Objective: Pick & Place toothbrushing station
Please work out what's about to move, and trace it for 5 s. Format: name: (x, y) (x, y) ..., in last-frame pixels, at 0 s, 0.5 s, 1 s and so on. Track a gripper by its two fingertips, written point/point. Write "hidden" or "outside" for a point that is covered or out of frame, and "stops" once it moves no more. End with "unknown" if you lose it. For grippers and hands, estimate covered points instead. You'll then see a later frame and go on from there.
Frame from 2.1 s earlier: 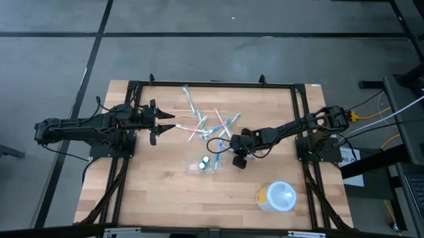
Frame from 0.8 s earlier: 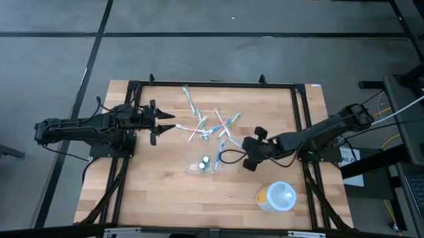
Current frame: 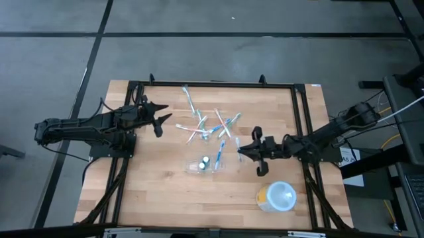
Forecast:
blue toothbrush: (238, 149) (221, 151) (212, 155) stops
robot's left gripper: (169, 106)/(172, 113) (169, 107)/(172, 114) (169, 107)/(172, 115) (169, 109)/(173, 116) (170, 110)/(173, 117) (169, 108)/(172, 116) (169, 108)/(173, 115) (169, 108)/(173, 115) (165, 103)/(170, 109) (173, 108)/(177, 114) (182, 114)/(185, 121)
robot's right gripper: (237, 150)/(237, 149) (215, 151)/(215, 150) (209, 155)/(209, 154) (214, 159)/(214, 158) (216, 156)/(217, 149) (220, 158)/(220, 147) (225, 159)/(226, 148) (224, 157)/(225, 147) (229, 153)/(230, 143) (238, 134)/(243, 127) (240, 129)/(243, 121)

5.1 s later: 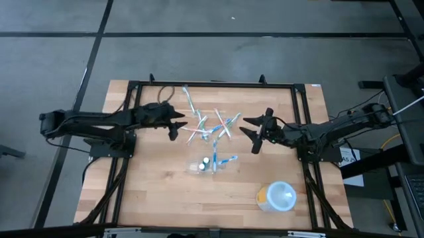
light green toothbrush: (229, 126) (229, 126) (229, 126) (229, 126) (229, 126) (230, 126) (230, 126) (230, 126) (233, 131) (234, 136) (235, 139)
green and white toothbrush: (202, 125) (202, 125) (202, 125) (202, 125) (202, 125) (202, 125) (202, 125) (202, 124) (202, 119) stops
orange and white toothbrush: (223, 123) (223, 123) (223, 123) (222, 123) (222, 123) (225, 123) (225, 123) (225, 123) (225, 119) (224, 117) (222, 112)
orange and white toothbrush: (193, 130) (193, 130) (193, 130) (193, 130) (193, 130) (193, 130) (194, 130) (195, 130) (198, 119) (198, 116) (198, 115)
orange and white toothbrush: (197, 130) (197, 130) (197, 130) (197, 130) (197, 130) (197, 130) (197, 130) (197, 130) (196, 123) stops
robot's left gripper: (185, 116)/(188, 123) (201, 119)/(203, 124) (208, 122)/(208, 126) (210, 125)/(210, 130) (211, 128)/(211, 132) (212, 127)/(212, 127) (210, 125)/(211, 130) (212, 128)/(213, 135) (210, 126)/(210, 128) stops

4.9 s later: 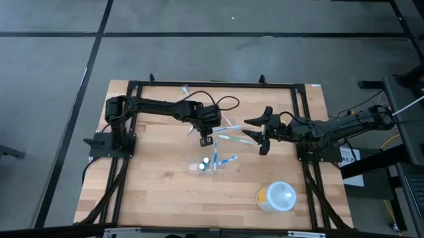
blue toothbrush: (224, 128) (219, 110) (213, 118) (207, 126) (205, 143) (214, 154) (217, 156) stops
orange and white toothbrush: (223, 115) (220, 106) stops
robot's left gripper: (211, 131)/(211, 132) (206, 112)/(206, 113) (209, 120)/(209, 121) (203, 129)/(203, 130) (197, 152)/(196, 153) (205, 160)/(205, 161) (208, 163)/(208, 163) (209, 162)/(208, 162) stops
robot's right gripper: (242, 130)/(244, 121) (242, 130)/(244, 121) (242, 132)/(244, 123) (241, 134)/(242, 125) (241, 136)/(242, 126) (241, 150)/(238, 139) (241, 149)/(238, 139) (231, 152)/(229, 142) (230, 155)/(228, 145) (229, 152)/(228, 147) (229, 149)/(229, 149)

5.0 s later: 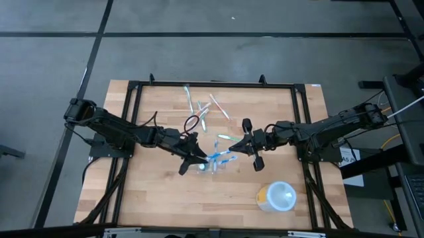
blue toothbrush: (218, 155) (221, 157) (224, 159) stops
robot's left gripper: (209, 158)/(208, 162) (208, 155)/(206, 164) (191, 158)/(187, 168) (184, 160)/(180, 170) (184, 160)/(180, 170) (184, 160)/(180, 170) (184, 160)/(180, 170) (183, 161)/(180, 170) (182, 130)/(186, 139) (181, 98)/(187, 101) (179, 87)/(185, 89)
robot's right gripper: (229, 150)/(229, 149) (229, 150)/(229, 150) (228, 152)/(228, 152) (229, 154)/(229, 154) (230, 154)/(230, 154) (231, 154)/(231, 154) (227, 156)/(227, 156) (225, 157)/(224, 149) (223, 150)/(224, 138) (225, 146)/(227, 134) (226, 147)/(227, 135)

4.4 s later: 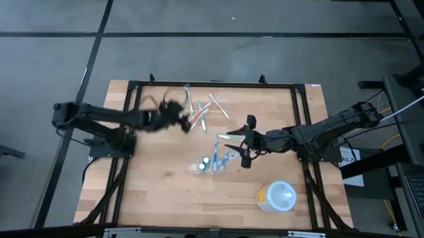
green and white toothbrush: (189, 100) (189, 100) (189, 100) (190, 100) (191, 101) (193, 102) (193, 117) (192, 131) (191, 145) (192, 152) (193, 159)
robot's left gripper: (184, 109)/(190, 113) (176, 88)/(182, 89) (182, 87)/(188, 88) (184, 88)/(189, 89) (188, 90)/(188, 90) (193, 92)/(193, 92) (192, 91)/(192, 91) (182, 114)/(182, 114) (184, 136)/(184, 136) (187, 146)/(187, 147) (188, 151)/(188, 152)

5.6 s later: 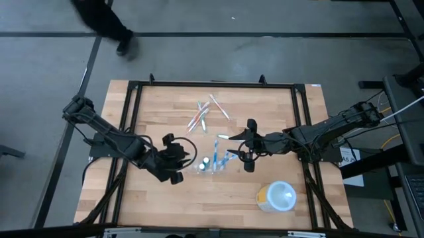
green and white toothbrush: (202, 116) (202, 116) (202, 116) (202, 116) (202, 116) (202, 116) (202, 116) (201, 117) (199, 117) (199, 112) (203, 104)
orange and white toothbrush: (199, 114) (199, 114) (199, 114) (199, 114) (199, 114) (199, 114) (198, 114) (198, 114) (196, 114) (195, 114) (189, 120)
robot's left gripper: (189, 154)/(190, 159) (185, 110)/(192, 117) (194, 77)/(198, 79) (198, 85)/(203, 86) (193, 97)/(198, 99) (196, 100)/(201, 102) (197, 100)/(202, 102) (197, 102)/(201, 103) (199, 102)/(199, 102) (203, 96)/(203, 96) (203, 88)/(203, 88)

